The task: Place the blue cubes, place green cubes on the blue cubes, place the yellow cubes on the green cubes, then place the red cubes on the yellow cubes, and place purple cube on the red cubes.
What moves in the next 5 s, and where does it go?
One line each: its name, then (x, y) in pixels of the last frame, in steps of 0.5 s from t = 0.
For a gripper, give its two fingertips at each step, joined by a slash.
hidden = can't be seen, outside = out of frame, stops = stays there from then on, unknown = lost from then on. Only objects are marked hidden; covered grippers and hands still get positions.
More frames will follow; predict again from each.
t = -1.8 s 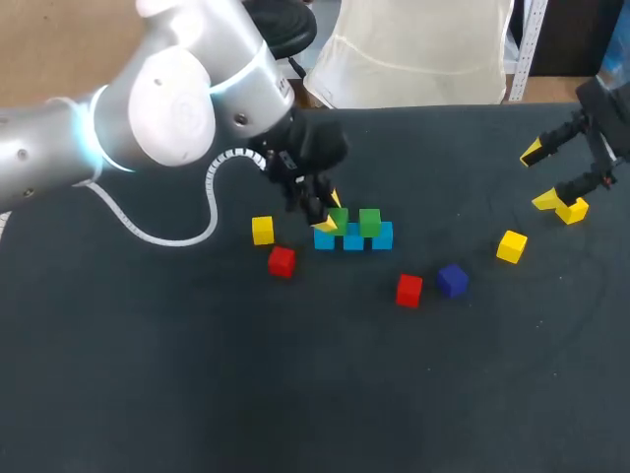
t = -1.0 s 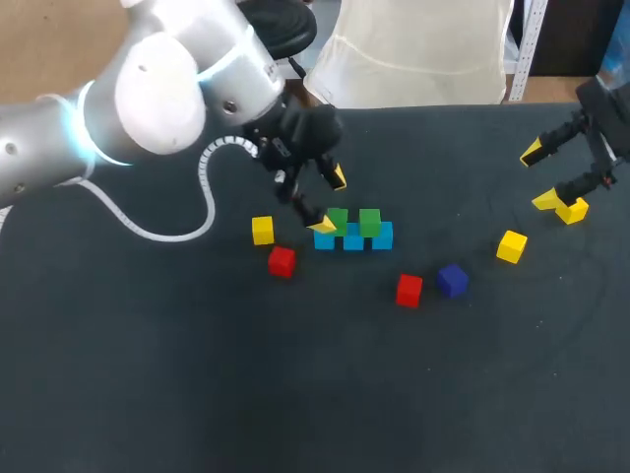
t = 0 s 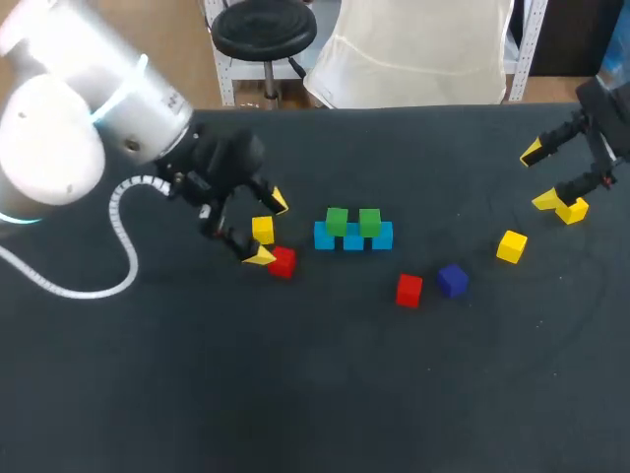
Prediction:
yellow cube: (512, 247) (512, 247) (512, 247) (512, 247) (512, 247) (512, 247) (512, 247) (512, 247) (512, 247) (512, 247) (509, 234)
robot's left gripper: (282, 212)/(271, 258) (256, 209)/(247, 258) (252, 213)/(241, 264) stops
robot's right gripper: (536, 204)/(525, 164) (536, 204)/(525, 164) (536, 204)/(525, 164) (557, 221)/(524, 177) (553, 240)/(500, 206) (547, 252)/(493, 221) (544, 259)/(491, 229) (542, 259)/(491, 229) (527, 244)/(502, 230) (528, 246)/(500, 231) (518, 239)/(501, 229)

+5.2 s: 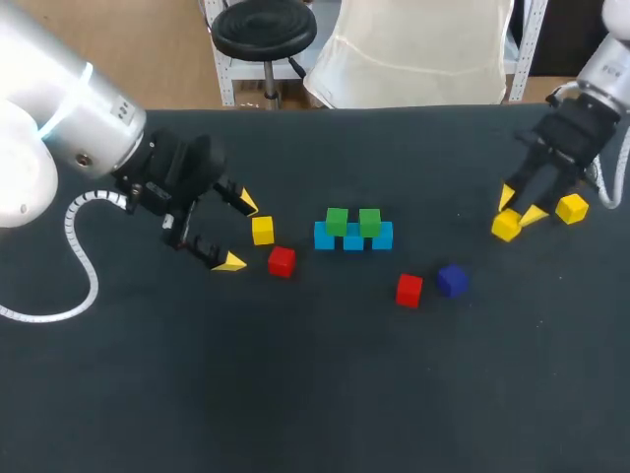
yellow cube: (507, 225) (493, 189) (441, 169) (408, 173) (383, 186) (361, 197) (358, 204) (355, 210) stops
robot's right gripper: (517, 222)/(502, 211) (502, 187)/(493, 175) (447, 168)/(446, 155) (413, 177)/(415, 160) (388, 190)/(390, 173) (367, 200)/(368, 183) (363, 206)/(364, 190) (360, 212)/(362, 196) stops

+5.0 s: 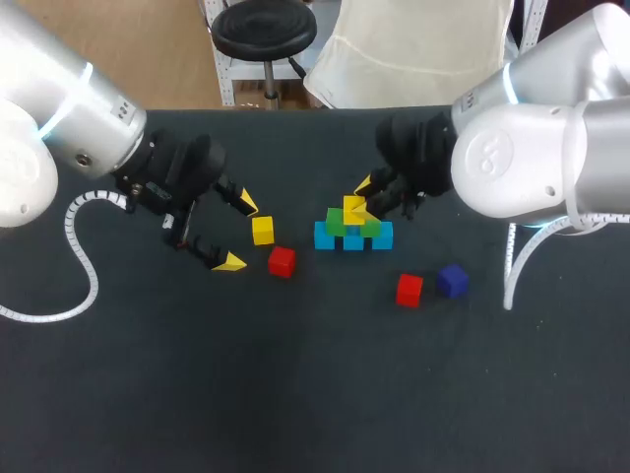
robot's right gripper: (358, 213)/(361, 197) (357, 212)/(360, 197) (356, 217)/(360, 192) (387, 206)/(396, 163) (485, 193)/(474, 148) (548, 201)/(525, 157) (591, 214)/(559, 174) (597, 228)/(566, 190) (595, 224)/(562, 188) (587, 215)/(563, 191) (582, 211)/(567, 197)

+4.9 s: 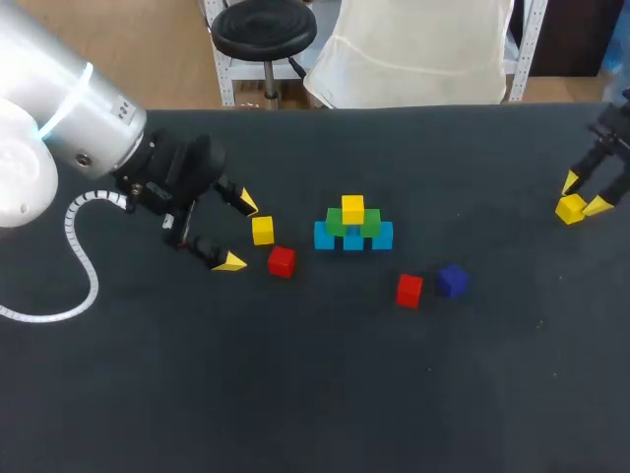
yellow cube: (572, 209) (567, 202) (549, 175) (505, 162) (449, 179) (403, 194) (386, 204) (380, 209) stops
robot's right gripper: (583, 212)/(566, 196) (577, 206)/(566, 194) (561, 175)/(554, 164) (510, 168)/(505, 155) (444, 185)/(443, 171) (408, 200)/(408, 185) (391, 208)/(392, 193) (386, 213)/(386, 199) stops

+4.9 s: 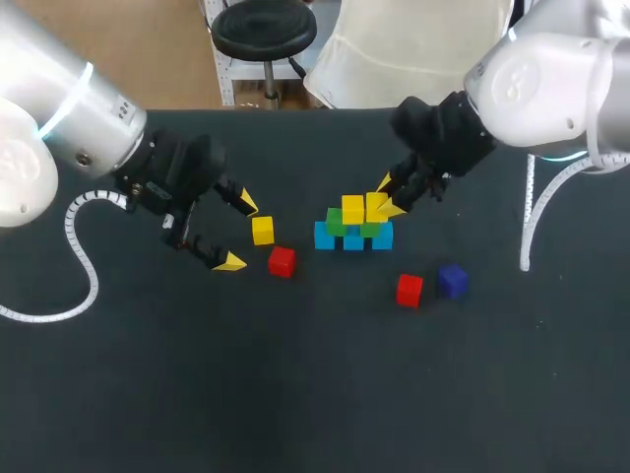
robot's right gripper: (384, 211)/(383, 197) (383, 213)/(381, 199) (382, 213)/(381, 199) (381, 213)/(380, 199) (380, 214)/(379, 200) (380, 215)/(379, 199) (385, 221)/(382, 183) (445, 194)/(444, 158) (487, 199)/(485, 164) (501, 210)/(495, 168) (518, 209)/(503, 167)

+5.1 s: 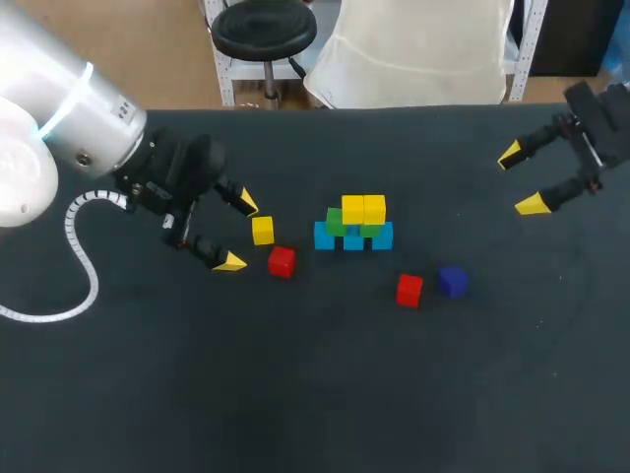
yellow cube: (263, 231) (263, 231) (263, 231) (263, 231) (263, 231) (263, 231) (263, 231) (269, 228) (283, 211) (297, 205) (312, 202)
robot's left gripper: (253, 213)/(241, 263) (247, 201)/(240, 249) (255, 196)/(254, 241) (255, 193)/(253, 238) (249, 208)/(250, 254) (254, 199)/(254, 244) (258, 210)/(258, 239) (263, 216)/(263, 231) (276, 196)/(276, 213) (296, 193)/(296, 209) (306, 189)/(306, 205)

